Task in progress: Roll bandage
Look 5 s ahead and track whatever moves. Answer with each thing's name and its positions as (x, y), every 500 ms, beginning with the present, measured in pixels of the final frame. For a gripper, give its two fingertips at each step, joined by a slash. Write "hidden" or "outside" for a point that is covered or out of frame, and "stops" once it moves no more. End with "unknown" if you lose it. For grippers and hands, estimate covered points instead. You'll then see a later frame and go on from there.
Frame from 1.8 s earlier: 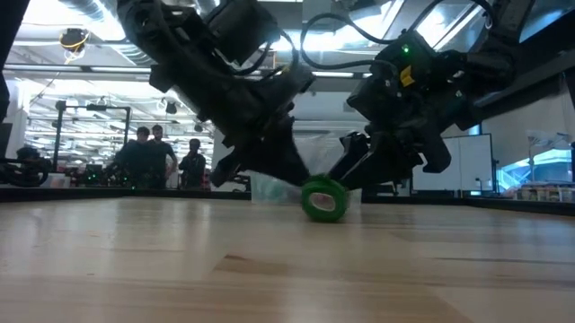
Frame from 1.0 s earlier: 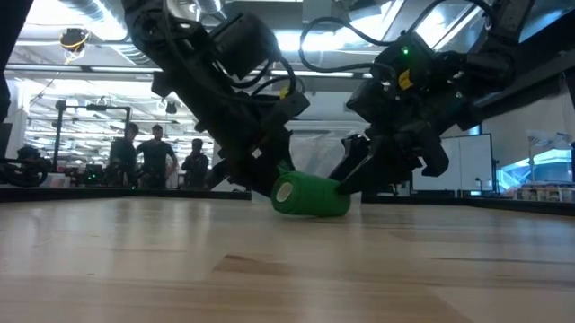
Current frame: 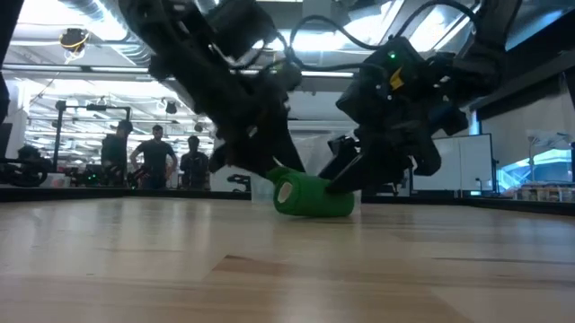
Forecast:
green bandage roll: (314, 196) (315, 198) (317, 195) (325, 193) (332, 196) stops
robot's left gripper: (288, 183)/(299, 174) (278, 187)/(290, 181) (278, 189)/(288, 185) (288, 199)/(299, 195) (291, 197)/(302, 193) (293, 195)/(304, 191) (280, 188)/(290, 184) (295, 170)/(305, 164) (291, 185)/(300, 181) (285, 187)/(285, 187) (260, 201)/(260, 201)
robot's right gripper: (335, 192)/(320, 189) (336, 193)/(321, 191) (343, 201)/(327, 199) (349, 206)/(333, 204) (356, 137)/(339, 141) (346, 188)/(330, 190) (352, 198)/(335, 197) stops

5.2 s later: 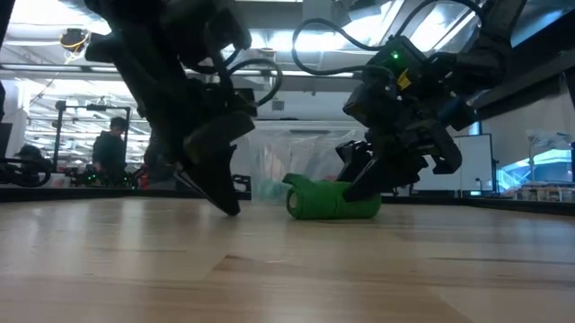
robot's left gripper: (232, 214)/(232, 214) (281, 174)/(283, 173) (279, 180)/(285, 181) (300, 155)/(306, 155) (288, 204)/(295, 208) (304, 183)/(313, 185) (300, 211)/(309, 215) (299, 205)/(310, 207) (302, 202)/(314, 203) stops

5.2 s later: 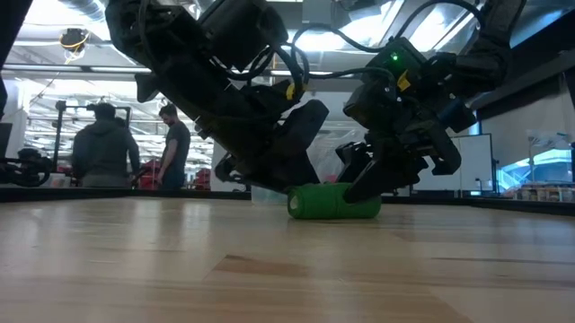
green bandage roll: (333, 201) (333, 201) (333, 201) (331, 188) (342, 184) (357, 183) (365, 190) (368, 197) (366, 200) (364, 200) (360, 197)
robot's left gripper: (304, 202)/(317, 201) (304, 202)/(317, 202) (305, 202)/(317, 202) (319, 152)/(330, 149) (326, 131)/(337, 127) (309, 153)/(317, 153) (312, 146)/(321, 144) (310, 159)/(318, 159) (318, 158)/(326, 159) stops
robot's right gripper: (347, 196)/(333, 195) (347, 195)/(333, 195) (347, 195)/(333, 195) (333, 176)/(321, 178) (412, 123)/(391, 148) (361, 142)/(353, 148) (358, 135)/(349, 140) (395, 116)/(378, 128) (405, 159)/(391, 158) (398, 198)/(384, 192) (391, 205)/(389, 202)

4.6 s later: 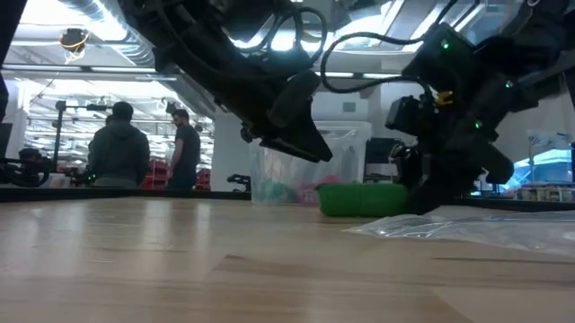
green bandage roll: (364, 200) (359, 196) (353, 175) (353, 174) (357, 184) (351, 187) (349, 189) (349, 190) (352, 190) (356, 190) (362, 195)
robot's left gripper: (319, 157)/(328, 157) (320, 149)/(328, 149) (324, 158)/(331, 152) (328, 163)/(334, 154) (329, 166)/(330, 166) (333, 161)/(333, 161) (333, 160)/(333, 160) (333, 160)/(333, 160) (330, 164)/(330, 163) (331, 161)/(331, 161) (341, 142)/(343, 141)
robot's right gripper: (405, 211)/(390, 206) (392, 201)/(389, 198) (382, 169)/(379, 164) (384, 175)/(380, 169) (392, 189)/(386, 181) (433, 187)/(420, 181) (382, 159)/(375, 161) (374, 171)/(367, 174) (373, 173)/(372, 173) (381, 170)/(381, 170) (386, 175)/(386, 175)

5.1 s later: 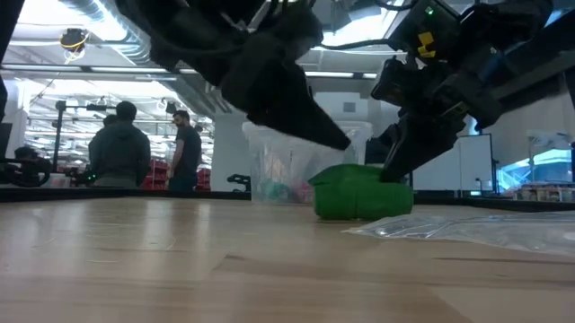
green bandage roll: (363, 196) (362, 196) (361, 196) (364, 195) (369, 195) (371, 195) stops
robot's left gripper: (345, 147)/(345, 147) (335, 176)/(337, 180) (336, 190)/(336, 198) (327, 207)/(327, 215) (330, 204)/(331, 212) (329, 205)/(330, 213) (329, 206)/(331, 213) (330, 204)/(333, 211) (332, 203)/(334, 210) (332, 202)/(335, 209) (328, 206)/(331, 211)
robot's right gripper: (385, 175)/(385, 175) (384, 174)/(384, 174) (383, 174)/(382, 174) (400, 169)/(400, 169) (402, 161)/(402, 161) (398, 162)/(398, 162) (390, 185)/(389, 188) (424, 151)/(415, 161) (400, 146)/(390, 148) (396, 175)/(390, 172) (403, 166)/(402, 166)

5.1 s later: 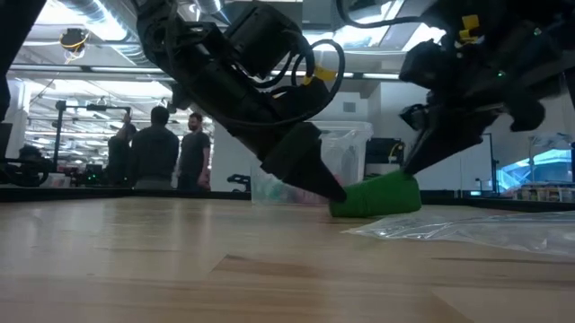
green bandage roll: (376, 195) (406, 192) (404, 197) (402, 198) (404, 199) stops
robot's left gripper: (327, 206)/(331, 211) (322, 210)/(326, 215) (333, 183)/(337, 187) (382, 172)/(385, 179) (374, 209)/(375, 215) (377, 206)/(379, 211) (379, 206)/(381, 210) (380, 205)/(383, 209) (381, 204)/(384, 209) (383, 205)/(385, 210) (387, 206)/(389, 212)
robot's right gripper: (412, 165)/(411, 165) (424, 156)/(424, 156) (432, 172)/(432, 172) (425, 167)/(424, 167) (443, 176)/(443, 176) (435, 171)/(434, 171) (452, 151)/(445, 151) (438, 175)/(434, 179) (436, 179)/(435, 179) (443, 189)/(443, 189) (434, 178)/(432, 178)

